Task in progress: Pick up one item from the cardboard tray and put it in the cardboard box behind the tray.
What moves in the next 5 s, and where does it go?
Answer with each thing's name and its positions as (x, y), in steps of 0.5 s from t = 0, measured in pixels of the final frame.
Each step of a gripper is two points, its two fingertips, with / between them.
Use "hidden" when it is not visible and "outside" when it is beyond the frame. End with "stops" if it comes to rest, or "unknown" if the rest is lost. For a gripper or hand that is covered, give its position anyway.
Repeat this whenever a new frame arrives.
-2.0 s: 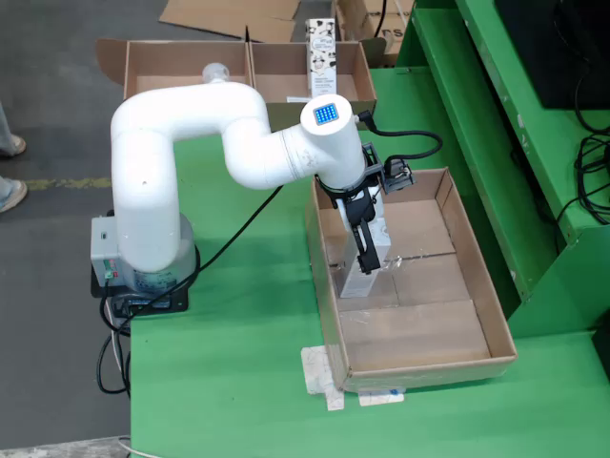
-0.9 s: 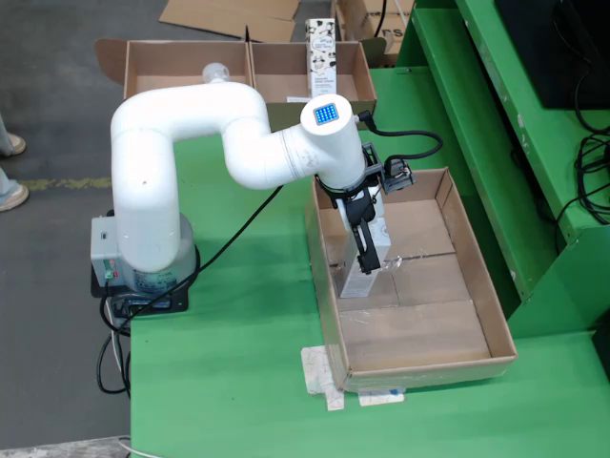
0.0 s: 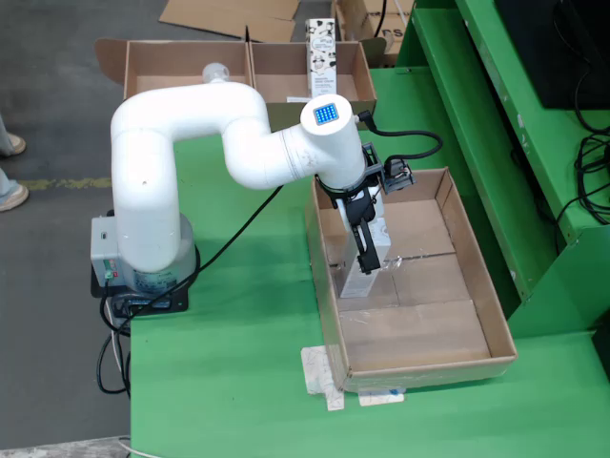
black two-finger gripper: (371, 271)/(360, 216) (371, 271)/(360, 216) (371, 271)/(360, 216) (368, 273)/(358, 218) (368, 274)/(357, 219) (369, 273)/(358, 218) (372, 271)/(361, 216) (382, 266)/(371, 211) (392, 263)/(379, 208) (393, 273)/(381, 220) (389, 283)/(378, 230)

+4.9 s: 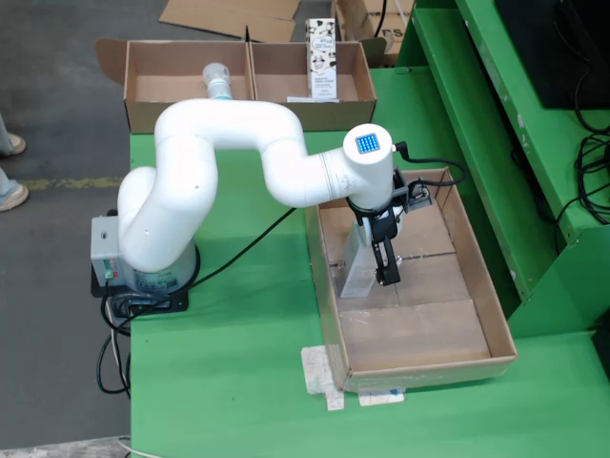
white rectangular carton: (363, 258) (363, 258) (363, 258) (363, 258) (364, 260) (364, 261) (364, 261) (362, 257) (366, 244) (372, 231) (393, 224)
black two-finger gripper: (389, 282)/(378, 230) (388, 284)/(378, 232) (389, 284)/(378, 231) (384, 277)/(376, 237) (384, 270)/(377, 241) (385, 268)/(378, 242) (385, 268)/(378, 242) (381, 264)/(375, 238) (383, 249)/(376, 224) (388, 236)/(381, 211) (406, 227)/(398, 202)

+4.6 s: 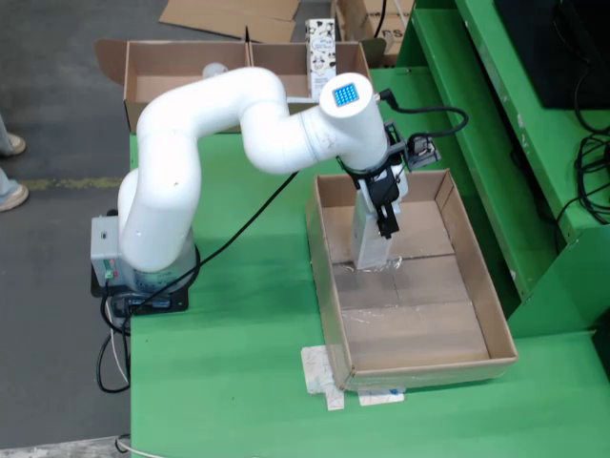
white rectangular carton: (374, 229) (398, 223) (422, 217) (474, 174) (510, 137) (507, 127) (495, 124) (483, 119) (472, 108) (456, 97) (435, 79)
black two-finger gripper: (389, 234)/(382, 208) (410, 226)/(402, 200) (430, 217)/(422, 192) (477, 174)/(467, 152) (508, 136)/(497, 114) (507, 127)/(496, 105) (498, 126)/(487, 104) (488, 122)/(478, 100) (478, 112)/(467, 90) (463, 99)/(450, 79) (445, 83)/(431, 64)

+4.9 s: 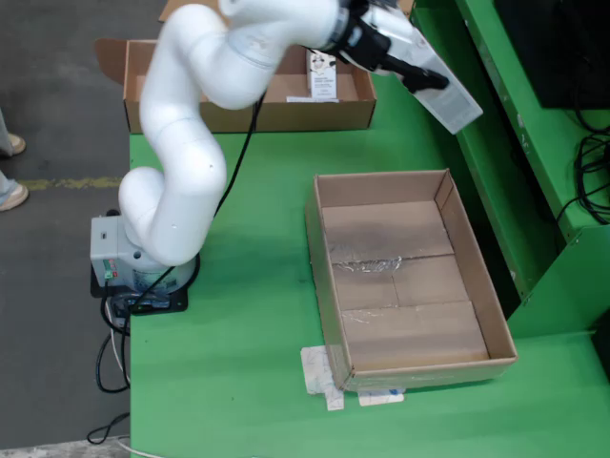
white rectangular carton: (437, 80) (424, 76) (410, 72) (396, 68) (396, 68) (394, 67) (382, 59) (361, 44) (340, 29) (316, 14) (296, 5)
black two-finger gripper: (447, 84)/(434, 65) (435, 79)/(420, 60) (424, 73)/(406, 56) (412, 68)/(393, 52) (412, 68)/(393, 52) (409, 67)/(390, 50) (399, 57)/(378, 41) (380, 37)/(356, 23) (361, 17)/(334, 5) (336, 1)/(306, 0) outside

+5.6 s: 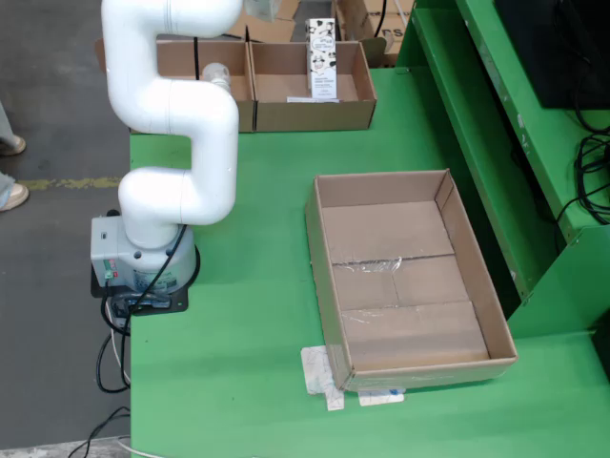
white rectangular carton: (260, 3) (244, 1) (244, 1) (241, 0) hidden hidden hidden hidden hidden hidden (190, 30)

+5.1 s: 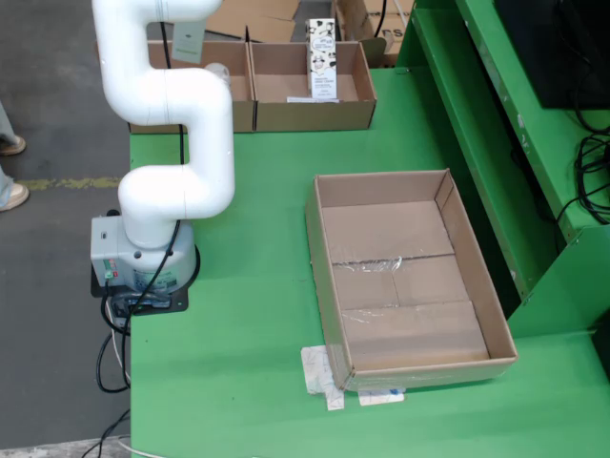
black two-finger gripper: outside outside outside outside outside outside (212, 28)/(185, 25) (210, 37)/(184, 34) (207, 53)/(181, 49) (205, 66)/(179, 62) (204, 73)/(178, 69)

